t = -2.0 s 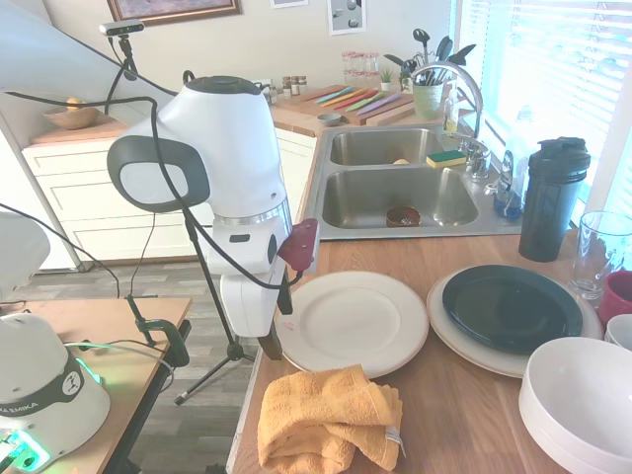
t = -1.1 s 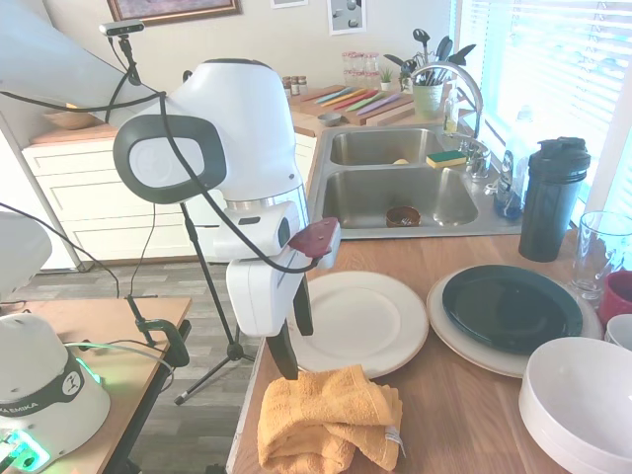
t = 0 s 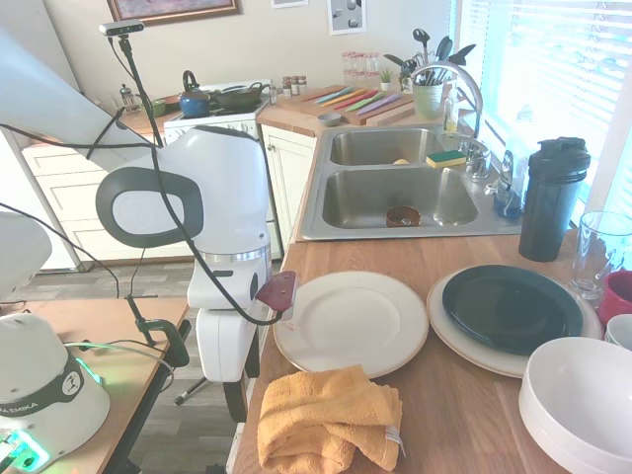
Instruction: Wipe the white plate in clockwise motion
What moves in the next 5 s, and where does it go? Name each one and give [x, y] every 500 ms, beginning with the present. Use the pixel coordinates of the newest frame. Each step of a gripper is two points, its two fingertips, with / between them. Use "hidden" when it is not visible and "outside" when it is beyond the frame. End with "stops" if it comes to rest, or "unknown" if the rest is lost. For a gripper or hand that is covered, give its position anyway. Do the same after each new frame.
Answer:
orange towel: [329, 420] [331, 420] [338, 421] [340, 421] [342, 419] [342, 419] [352, 420] [389, 404] [424, 345] [411, 303] [384, 294]
gripper: [239, 417]/[252, 375] [259, 414]/[265, 375] [273, 427]/[279, 392] [275, 430]/[284, 396] [285, 420]/[296, 395] [287, 421]/[294, 408] [294, 422]/[297, 418] [336, 395]/[338, 390] [379, 331]/[380, 327] [369, 293]/[370, 290] [338, 279]/[339, 275]

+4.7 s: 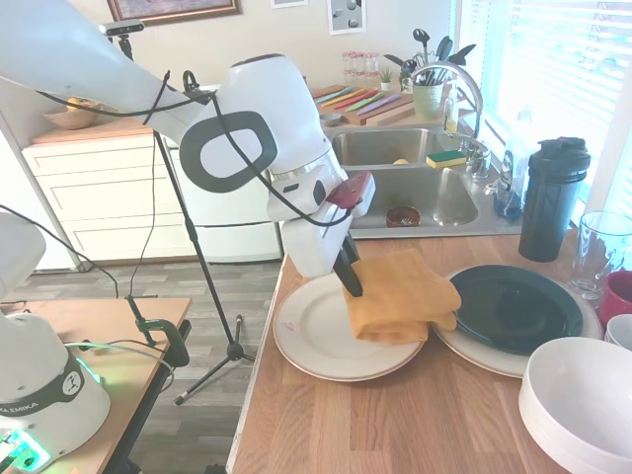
orange towel: [399, 297] [375, 293] [368, 298] [374, 310] [360, 312] [356, 296] [376, 294] [391, 308] [380, 315] [358, 312] [359, 294]
gripper: [357, 288]/[358, 284] [326, 280]/[327, 277] [319, 297]/[321, 294] [337, 310]/[338, 306] [316, 311]/[318, 308] [310, 292]/[311, 289] [332, 288]/[333, 285] [352, 307]/[353, 304] [347, 324]/[348, 320] [314, 312]/[316, 309] [316, 289]/[317, 286]

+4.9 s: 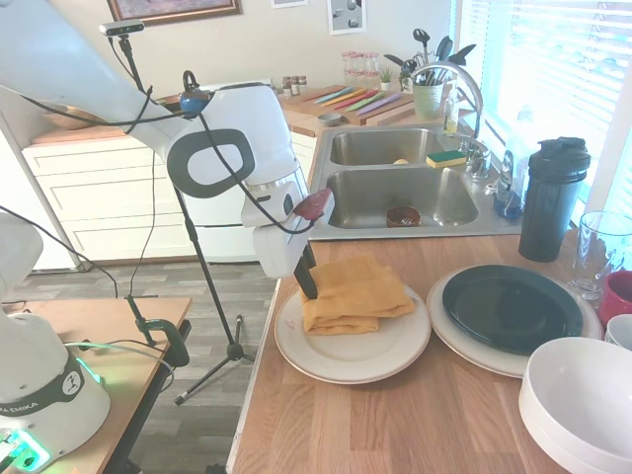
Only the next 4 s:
orange towel: [354, 294] [379, 295] [404, 296] [391, 307] [378, 319] [381, 305] [387, 284] [416, 242] [438, 242]
gripper: [312, 294]/[313, 291] [336, 284]/[336, 281] [364, 300]/[365, 297] [369, 323]/[370, 319] [341, 328]/[343, 324] [320, 305]/[321, 302] [346, 285]/[347, 282] [382, 241]/[382, 239] [411, 236]/[410, 234]

